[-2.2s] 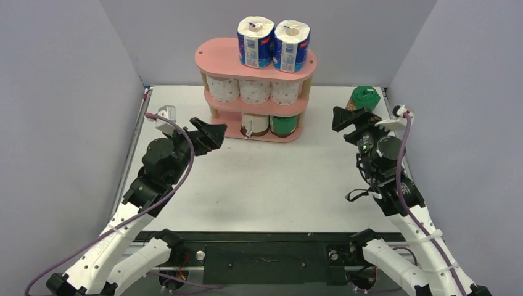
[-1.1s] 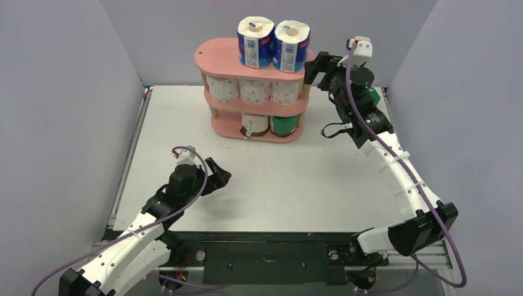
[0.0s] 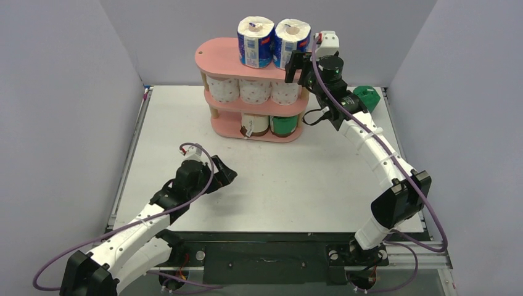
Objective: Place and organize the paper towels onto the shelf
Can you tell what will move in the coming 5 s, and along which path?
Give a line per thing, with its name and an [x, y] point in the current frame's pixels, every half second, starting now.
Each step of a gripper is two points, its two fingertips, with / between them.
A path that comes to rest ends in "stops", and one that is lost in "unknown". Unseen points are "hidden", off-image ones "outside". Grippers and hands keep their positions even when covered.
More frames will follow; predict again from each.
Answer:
robot's left gripper: [217, 181]/[236, 173] [218, 180]/[237, 173] [218, 182]/[236, 173] [210, 189]/[227, 177] [213, 192]/[228, 179] [215, 186]/[231, 176] stops
robot's right gripper: [287, 65]/[312, 65] [293, 73]/[318, 73] [332, 104]/[356, 111] [351, 122]/[368, 142] [375, 101]/[384, 123] [372, 88]/[381, 107] [369, 96]/[379, 114] [368, 98]/[377, 114] [365, 98]/[373, 113] [363, 98]/[371, 113] [365, 101]/[369, 109]

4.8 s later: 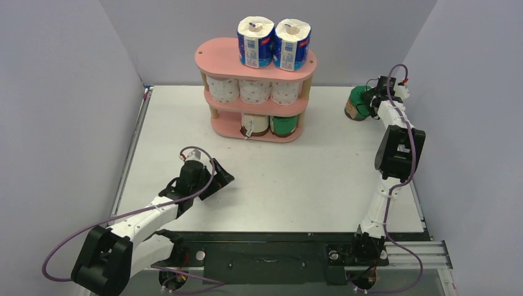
green-wrapped paper roll with brown base: [360, 103] [356, 110] [350, 124] [328, 158] [291, 181] [284, 180] stops
robot's left gripper: [216, 188]/[233, 177] [216, 186]/[233, 175] [216, 187]/[232, 177] [217, 189]/[233, 178] [216, 191]/[231, 179] [220, 191]/[238, 183] [238, 181]/[254, 174] [259, 184]/[274, 181] [266, 180]/[281, 178] [267, 178]/[282, 176] [264, 171]/[281, 170]
robot's right gripper: [364, 99]/[369, 109] [364, 106]/[368, 114] [357, 122]/[362, 129] [335, 157]/[342, 162] [298, 179]/[305, 182] [285, 169]/[301, 176] [309, 161]/[326, 172] [317, 169]/[333, 179] stops

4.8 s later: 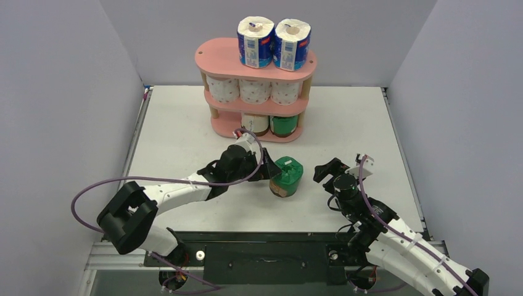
green-wrapped paper roll with brown base: [286, 177] [286, 177] [286, 177] [288, 177] [286, 178] [257, 166] [227, 154] [220, 144] [214, 133] [215, 127] [218, 123]
robot's left gripper: [264, 172]/[281, 170] [266, 171]/[283, 170] [270, 171]/[285, 170] [275, 171]/[288, 171] [274, 171]/[284, 172] [257, 164]/[266, 164] [213, 154]/[220, 150] [195, 152]/[201, 145] [198, 138]/[203, 131] [201, 129]/[206, 122] [205, 123]/[210, 116]

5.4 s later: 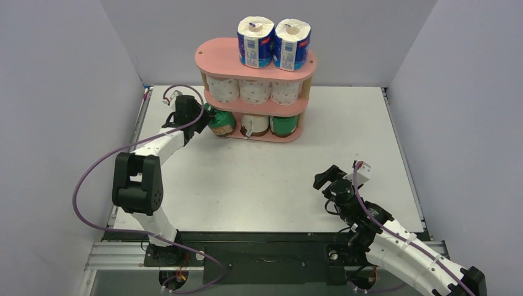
green-wrapped paper roll with brown base: [221, 119] [225, 119] [225, 118] [226, 118] [226, 117] [227, 115] stops
robot's left gripper: [207, 122]/[213, 115] [212, 121]/[217, 114] [211, 120]/[218, 113] [208, 124]/[218, 113] [207, 126]/[218, 113] [204, 123]/[218, 106] [202, 118]/[215, 101] [191, 147]/[205, 132] [207, 134]/[211, 131] [216, 126]/[218, 124] [222, 121]/[224, 119]

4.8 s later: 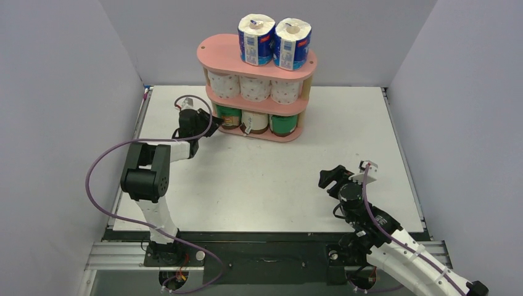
robot's left gripper: [221, 122]/[223, 120] [222, 120]/[224, 119] [212, 117]/[213, 116] [212, 115]/[214, 113] [216, 117]/[217, 115] [212, 124]/[213, 122] [240, 137]/[242, 135] [246, 133]/[248, 132] [249, 131]/[251, 130] [249, 131]/[251, 129] [237, 140]/[246, 133]

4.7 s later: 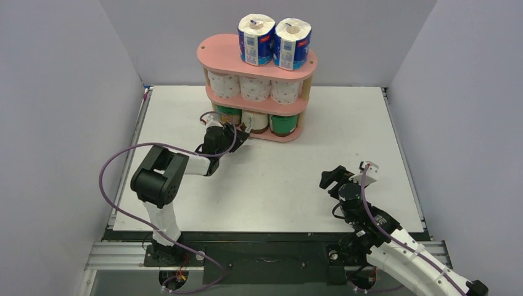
robot's left gripper: [244, 138]/[248, 134] [222, 147]/[237, 136] [195, 161]/[214, 146] [176, 162]/[199, 152] [161, 163]/[183, 154] [163, 157]/[185, 149] [170, 152]/[193, 148] stops
robot's right gripper: [324, 173]/[340, 180] [321, 170]/[339, 177] [321, 163]/[339, 173] [321, 159]/[339, 171] [309, 166]/[327, 175] [306, 165]/[323, 173] [302, 154]/[321, 162] [353, 120]/[372, 136] [354, 154]/[377, 163] [362, 144]/[384, 156] [358, 147]/[380, 157]

